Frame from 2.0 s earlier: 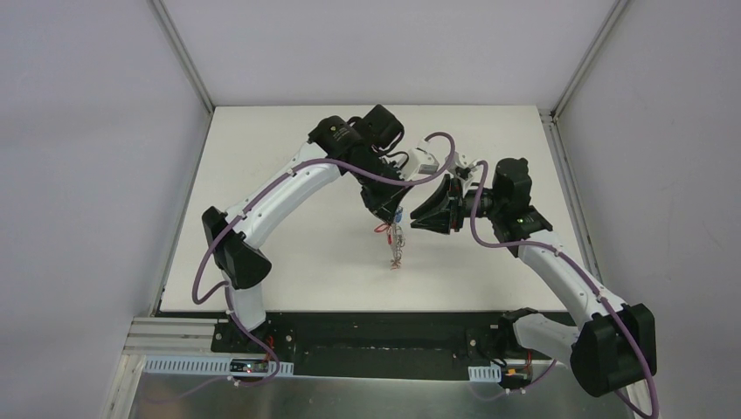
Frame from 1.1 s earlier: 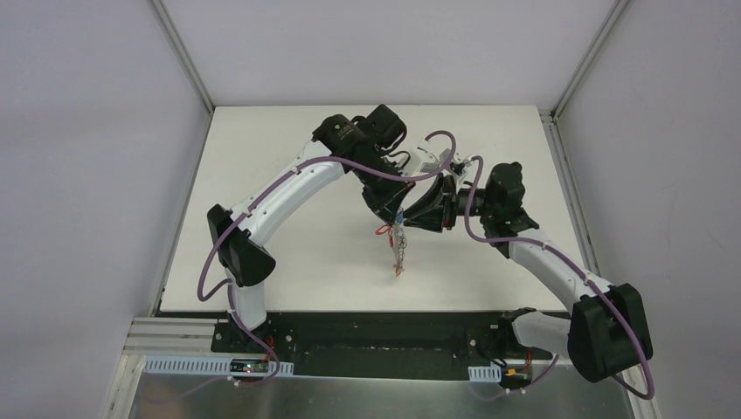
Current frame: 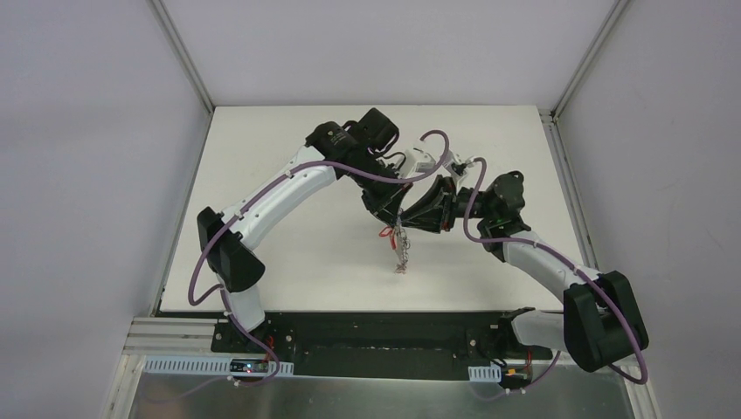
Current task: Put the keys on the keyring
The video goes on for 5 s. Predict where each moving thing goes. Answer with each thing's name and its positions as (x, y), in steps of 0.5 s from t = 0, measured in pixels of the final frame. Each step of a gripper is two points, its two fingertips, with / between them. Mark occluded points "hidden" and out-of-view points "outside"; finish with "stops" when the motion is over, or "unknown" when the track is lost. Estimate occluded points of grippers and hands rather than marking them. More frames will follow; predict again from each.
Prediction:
robot's left gripper: (396, 223)/(397, 225) (397, 220)/(398, 223) (398, 221)/(399, 223) (395, 219)/(397, 224) (392, 206)/(394, 220) (407, 205)/(407, 217) (408, 211)/(408, 221) (410, 213)/(409, 221) (411, 216)/(410, 218) (399, 210)/(399, 212) (389, 218)/(389, 221)

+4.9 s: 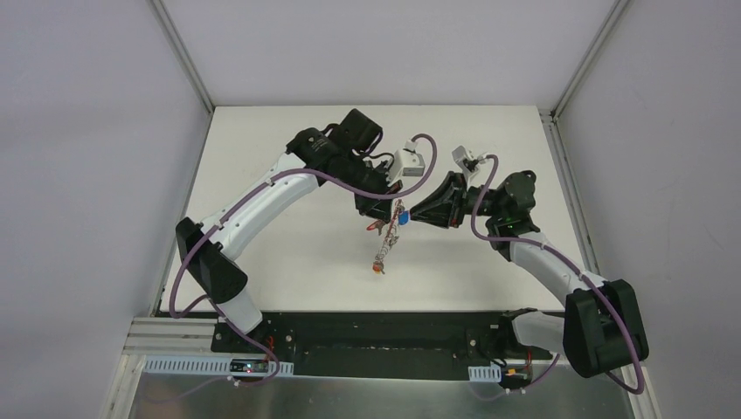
metal keyring with red clasp and small rings: (389, 235) (387, 240) (374, 234) (390, 242) (396, 250) (396, 252) (394, 244) (391, 235) (390, 238) (402, 245) (401, 243)
key with blue head: (403, 216) (390, 215) (385, 213) (402, 222) (400, 227) (401, 228) (401, 220) (402, 213) (399, 216) (403, 221) (403, 220)
robot's left gripper: (391, 217)/(391, 220) (385, 217)/(385, 220) (375, 213)/(375, 216) (389, 223)/(389, 226) (393, 230)/(394, 232) (395, 230)/(396, 233) (395, 230)/(395, 233) (391, 222)/(391, 225) (391, 219)/(392, 221) (398, 223)/(399, 226) (399, 224)/(400, 226)

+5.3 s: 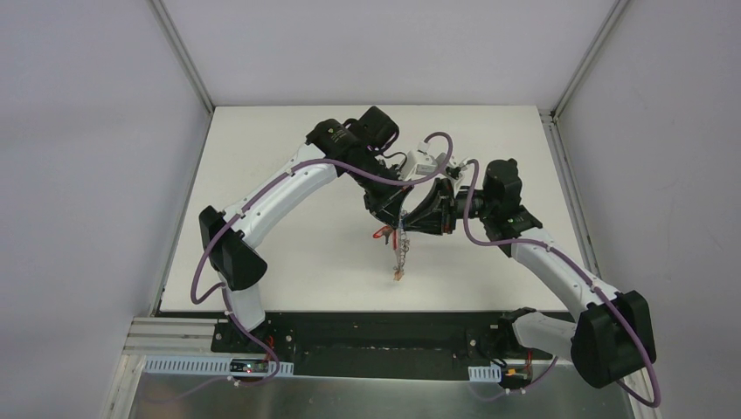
metal keyring with red clasp and small rings: (401, 244) (401, 243) (399, 242) (399, 242) (401, 241) (402, 237) (402, 233) (404, 234) (405, 234) (408, 236) (412, 235)
robot's right gripper: (403, 227)/(402, 222) (401, 224)/(401, 222) (400, 221)/(399, 219) (398, 220)/(398, 218) (398, 219)/(398, 219) (401, 216)/(401, 216) (404, 214)/(404, 214) stops

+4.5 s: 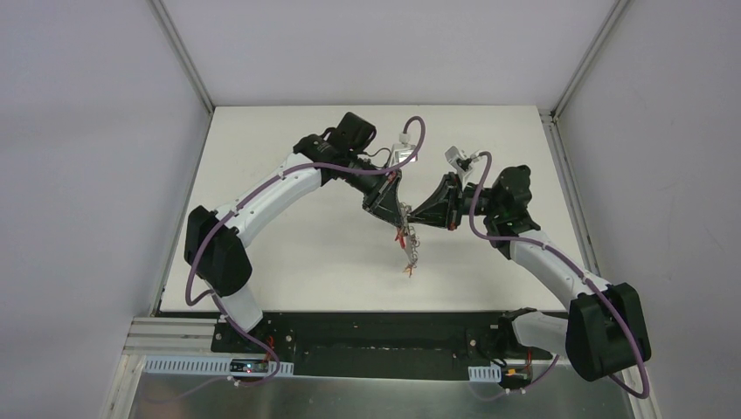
metal keyring with red clasp and small rings: (409, 236) (412, 235) (415, 234) (412, 233) (409, 231) (410, 232) (412, 232) (411, 231) (411, 234) (399, 231) (391, 232)
robot's left gripper: (406, 222)/(406, 224) (409, 219)/(409, 220) (410, 219)/(410, 221) (407, 210)/(407, 216) (400, 212)/(399, 221) (407, 203)/(407, 213) (410, 210)/(410, 218) (410, 211)/(411, 216) (410, 213)/(410, 214) (402, 210)/(402, 212) (388, 214)/(388, 216)

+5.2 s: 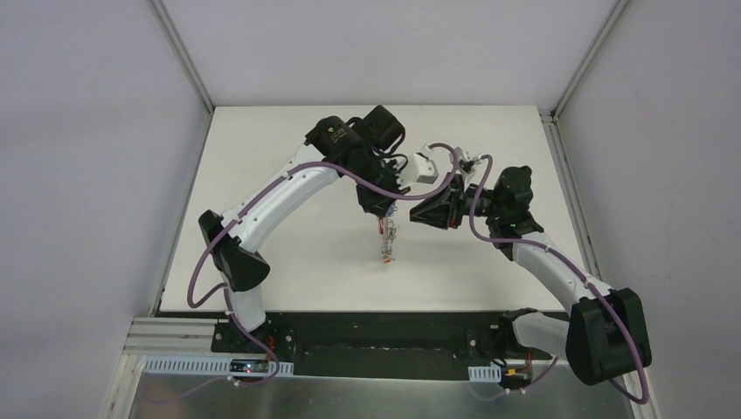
metal keyring with red clasp and small rings: (387, 233) (382, 230) (375, 226) (363, 220) (353, 216) (360, 224) (375, 235) (383, 231) (392, 232) (397, 236) (398, 237)
key with blue head: (391, 209) (386, 208) (380, 204) (377, 201) (368, 200) (366, 204) (374, 211) (391, 210) (402, 215) (401, 216) hidden
robot's left gripper: (384, 213)/(385, 215) (377, 208)/(378, 211) (371, 201)/(371, 204) (364, 196)/(365, 199) (352, 192)/(352, 195) (343, 192)/(343, 195) (368, 212)/(369, 214) (382, 212)/(383, 215) (391, 214)/(392, 217) stops

